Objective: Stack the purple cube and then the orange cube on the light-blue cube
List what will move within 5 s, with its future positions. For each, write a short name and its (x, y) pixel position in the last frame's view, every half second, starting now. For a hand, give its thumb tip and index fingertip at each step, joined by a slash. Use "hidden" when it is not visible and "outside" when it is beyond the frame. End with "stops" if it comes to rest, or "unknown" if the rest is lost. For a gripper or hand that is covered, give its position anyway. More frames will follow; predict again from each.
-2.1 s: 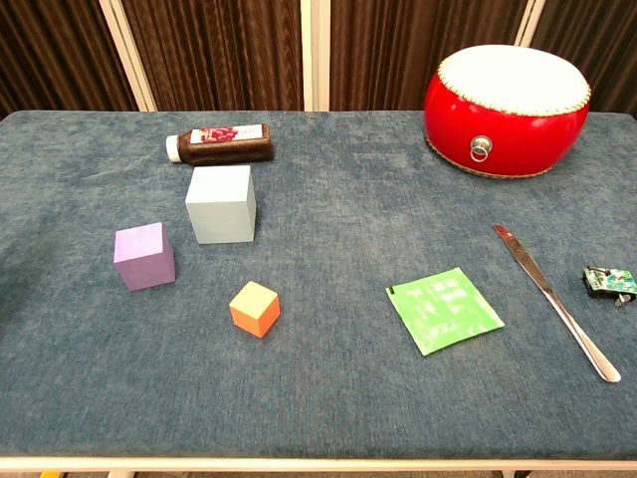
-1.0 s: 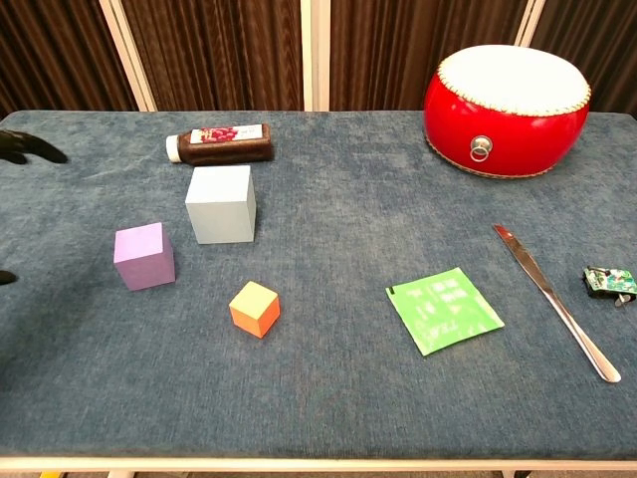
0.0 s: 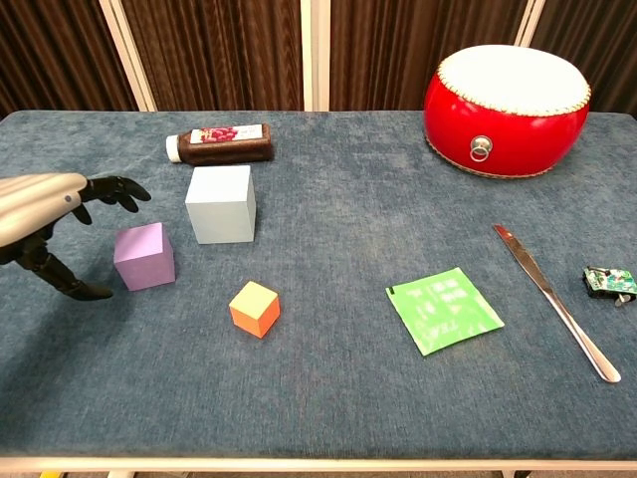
purple cube: (144, 256) (144, 256) (145, 255) (133, 225) (143, 175) (179, 160) (209, 160) (219, 162) stops
five-fingered robot hand: (110, 294)/(149, 198) (126, 290)/(158, 203) (135, 275)/(158, 202) (122, 239)/(142, 173) (129, 188)/(155, 122) (166, 171)/(198, 110) (196, 169)/(231, 111) (206, 171)/(242, 115) (206, 176)/(244, 121) stops

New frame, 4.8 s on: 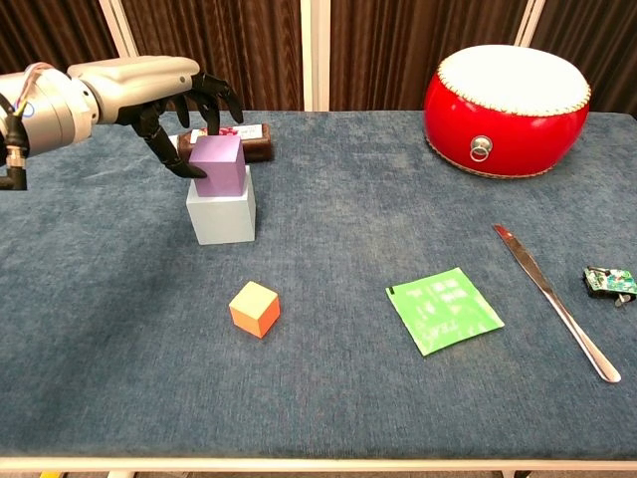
orange cube: (255, 309) (255, 309) (255, 309) (255, 309) (255, 309) (255, 309) (255, 309) (255, 309) (255, 309) (253, 310) (219, 292)
five-fingered robot hand: (205, 175)/(241, 122) (204, 183)/(243, 122) (155, 157)/(195, 85) (46, 202)/(82, 130) (98, 286)/(145, 207) (168, 306)/(224, 239) (201, 322)/(258, 263) (225, 322)/(278, 269) (236, 328)/(284, 279) (239, 330)/(286, 287) (209, 309)/(251, 266)

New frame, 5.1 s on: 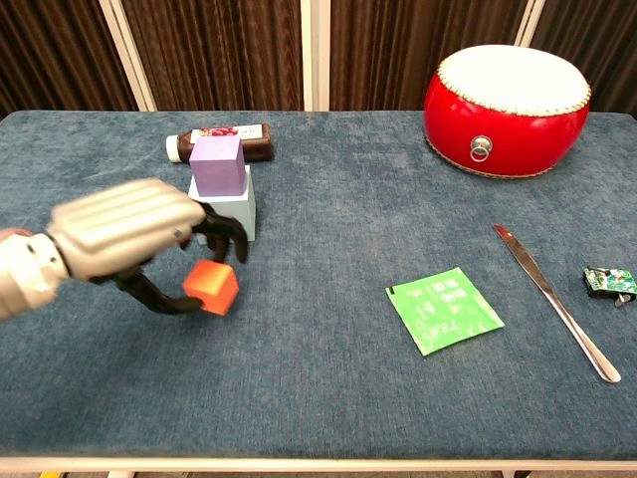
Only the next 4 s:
orange cube: (211, 287) (93, 168) (121, 101) (191, 119) (209, 126) (214, 131) stops
five-fingered robot hand: (201, 304)/(242, 261) (86, 183)/(122, 138) (120, 115)/(146, 72) (190, 132)/(217, 93) (207, 139)/(238, 101) (212, 144)/(242, 106) (217, 148)/(244, 113) (197, 155)/(247, 91) outside

